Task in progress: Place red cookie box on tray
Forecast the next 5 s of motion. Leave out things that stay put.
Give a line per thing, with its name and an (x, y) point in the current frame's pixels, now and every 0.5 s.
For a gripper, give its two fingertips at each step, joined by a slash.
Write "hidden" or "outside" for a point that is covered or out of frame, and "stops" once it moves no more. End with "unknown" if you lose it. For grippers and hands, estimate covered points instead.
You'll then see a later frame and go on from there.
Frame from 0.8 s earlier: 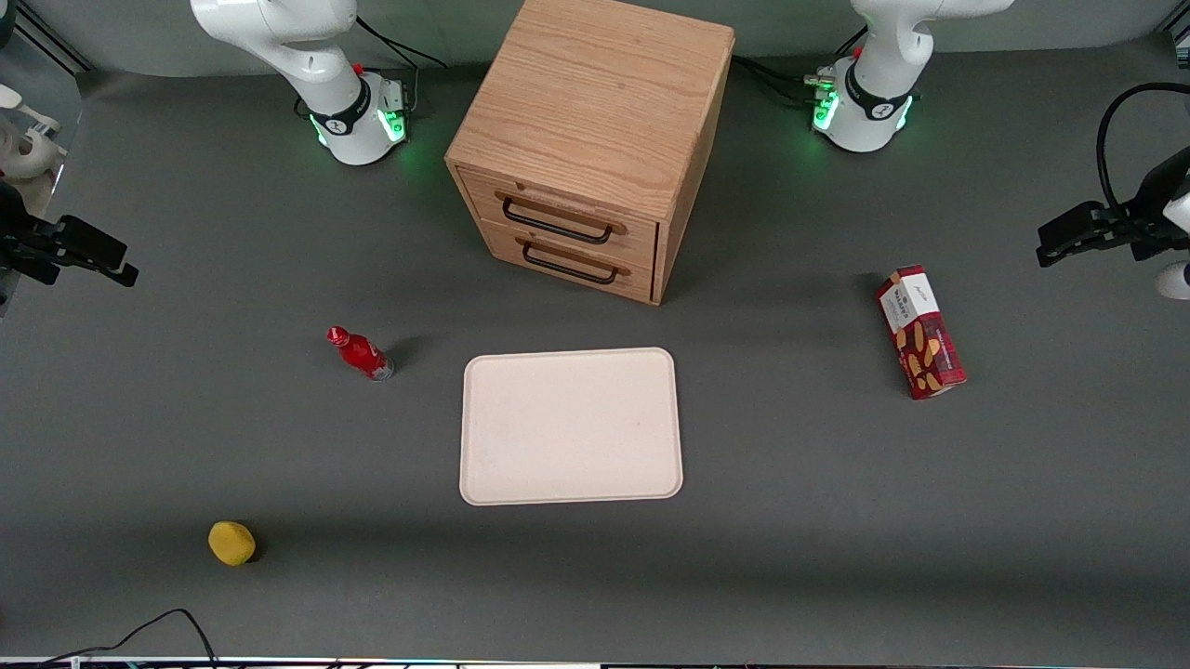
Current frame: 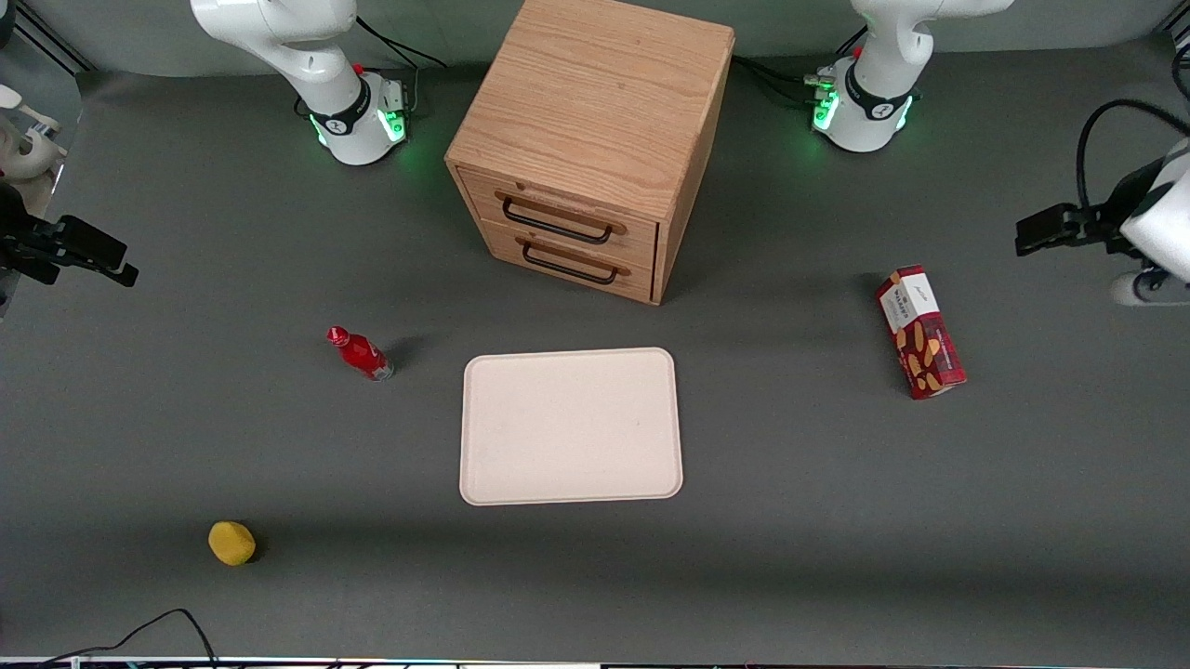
red cookie box: (922, 333) (922, 333) (922, 333) (922, 333) (921, 327) (920, 316) (891, 305) (790, 318) (689, 332) (639, 374) (631, 387)
gripper: (1022, 249)/(1106, 246) (982, 300)/(1053, 296) (941, 325)/(997, 319) (920, 332)/(970, 323) (915, 345)/(954, 337) (922, 343)/(934, 340) (934, 290)/(944, 288) (851, 267)/(863, 263) (696, 339)/(707, 332) (642, 387)/(653, 381) (635, 398)/(644, 395)

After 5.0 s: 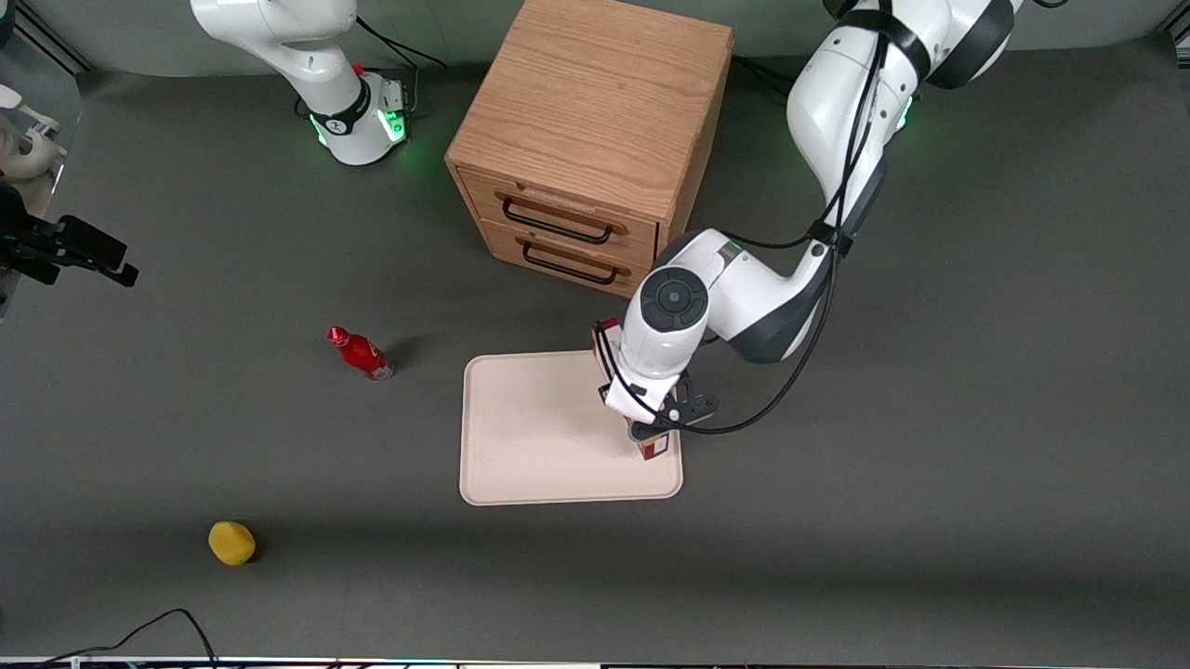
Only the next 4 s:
gripper: (634, 400)/(643, 396) (627, 405)/(636, 402) (625, 412)/(636, 408) (614, 418)/(651, 405) (649, 381)/(703, 367) (783, 316)/(852, 313) (938, 262)/(1009, 264) (1007, 224)/(1088, 229) unknown

